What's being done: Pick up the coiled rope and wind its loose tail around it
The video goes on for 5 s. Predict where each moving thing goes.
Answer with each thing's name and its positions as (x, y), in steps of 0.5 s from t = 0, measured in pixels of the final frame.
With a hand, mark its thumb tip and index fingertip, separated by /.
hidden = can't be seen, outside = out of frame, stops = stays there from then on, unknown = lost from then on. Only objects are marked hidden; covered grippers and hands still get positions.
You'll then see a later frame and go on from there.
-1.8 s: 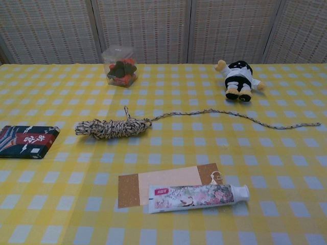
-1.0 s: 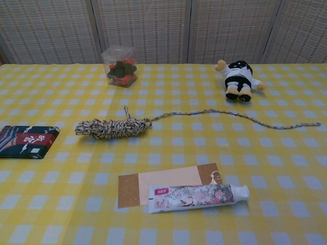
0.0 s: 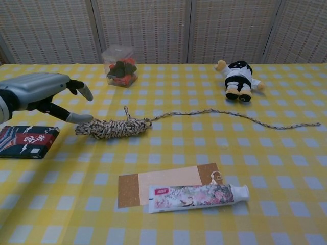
coiled speckled rope: (122, 127) (122, 127) (122, 127) (122, 126) (120, 125) (116, 120) (109, 99) (100, 76) (98, 72) (98, 75) (99, 78)
left robot hand: (92, 118)/(91, 100) (101, 130)/(103, 110) (110, 139)/(112, 119) (119, 136)/(114, 122) (118, 135)/(113, 122) (113, 131)/(109, 116) (107, 111)/(102, 94) (100, 90)/(92, 69) (98, 88)/(90, 64) (99, 91)/(91, 67) (100, 94)/(92, 69)
right robot hand: outside outside outside outside outside outside outside outside (278, 100)/(261, 88) (266, 108)/(251, 96) (251, 120)/(242, 110)

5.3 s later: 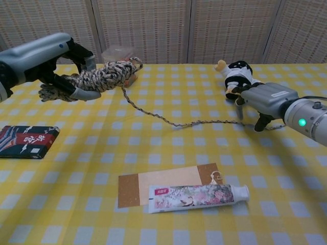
coiled speckled rope: (99, 80) (98, 80) (98, 80) (96, 70) (93, 56) (102, 54) (120, 58) (128, 50) (126, 37) (113, 20) (100, 11)
left robot hand: (100, 95)/(92, 70) (99, 95)/(92, 71) (99, 95)/(91, 71) (98, 85)/(89, 62) (98, 69)/(86, 48) (109, 65)/(96, 46) (126, 69)/(114, 49) (135, 63)/(122, 40) (136, 52)/(120, 25) (124, 31)/(105, 4) (118, 15)/(97, 0)
right robot hand: (245, 126)/(241, 119) (242, 127)/(240, 121) (242, 127)/(240, 123) (243, 126)/(241, 123) (220, 107)/(217, 105) (173, 69)/(171, 66) (138, 29)/(137, 26) (146, 23)/(144, 19) (165, 29)/(163, 24) (182, 57)/(182, 53) (182, 82)/(181, 79)

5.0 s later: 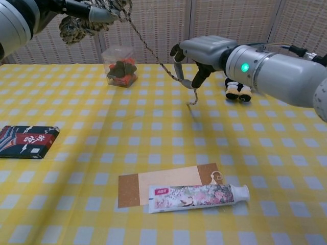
coiled speckled rope: (100, 11) (87, 6) (85, 17) (85, 23) (85, 27) (91, 33) (104, 45) (114, 45) (115, 34) (111, 19) (102, 13)
left robot hand: (118, 15)/(97, 0) (105, 4)/(84, 0) (96, 3)/(78, 0) (98, 17)/(79, 3) (94, 34)/(79, 12) (97, 45)/(85, 22) (109, 57)/(101, 33) (116, 59)/(108, 33) (117, 48)/(109, 21) (113, 34)/(101, 6) (108, 25)/(94, 0)
right robot hand: (182, 82)/(181, 79) (179, 95)/(178, 92) (155, 83)/(153, 80) (154, 64)/(152, 61) (157, 53)/(155, 50) (140, 36)/(138, 33) (122, 26)/(119, 22) (129, 15)/(127, 11) (150, 18)/(148, 14) (172, 29)/(170, 25) (184, 46)/(177, 34)

